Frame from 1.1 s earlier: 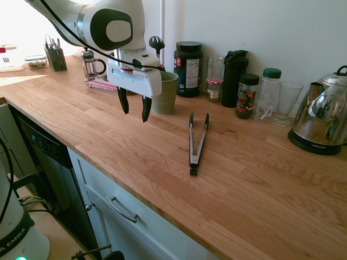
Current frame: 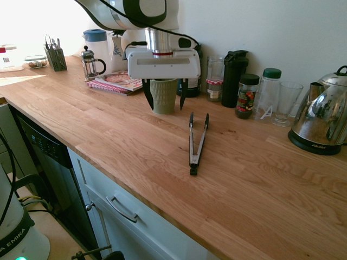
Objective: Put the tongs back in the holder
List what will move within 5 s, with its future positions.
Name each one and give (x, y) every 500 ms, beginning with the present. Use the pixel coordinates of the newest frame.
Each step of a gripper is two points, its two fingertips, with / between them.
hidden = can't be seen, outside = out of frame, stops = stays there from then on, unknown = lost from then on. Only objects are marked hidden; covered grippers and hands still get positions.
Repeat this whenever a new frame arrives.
metal tongs with black tips: (197, 142) (197, 142) (197, 142) (197, 142) (198, 140) (199, 136) (196, 90) (177, 38) (159, 23) (162, 42) (165, 61)
gripper: (181, 107)/(155, 106) (195, 124)/(171, 123) (199, 124)/(175, 123) (198, 128)/(183, 127) (194, 130)/(188, 129) (195, 122)/(194, 122) (195, 78)/(195, 78) (165, 2)/(165, 2) (154, 12)/(154, 12) (157, 37)/(157, 37) (158, 48)/(158, 48)

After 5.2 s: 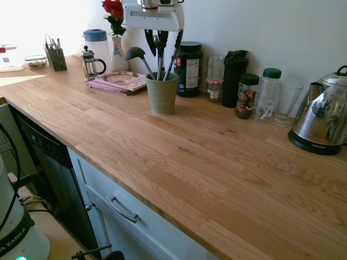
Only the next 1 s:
metal tongs with black tips: (166, 68) (170, 69) (173, 69)
gripper: (159, 51)/(158, 51) (163, 48)/(154, 47) (158, 39)/(139, 37)

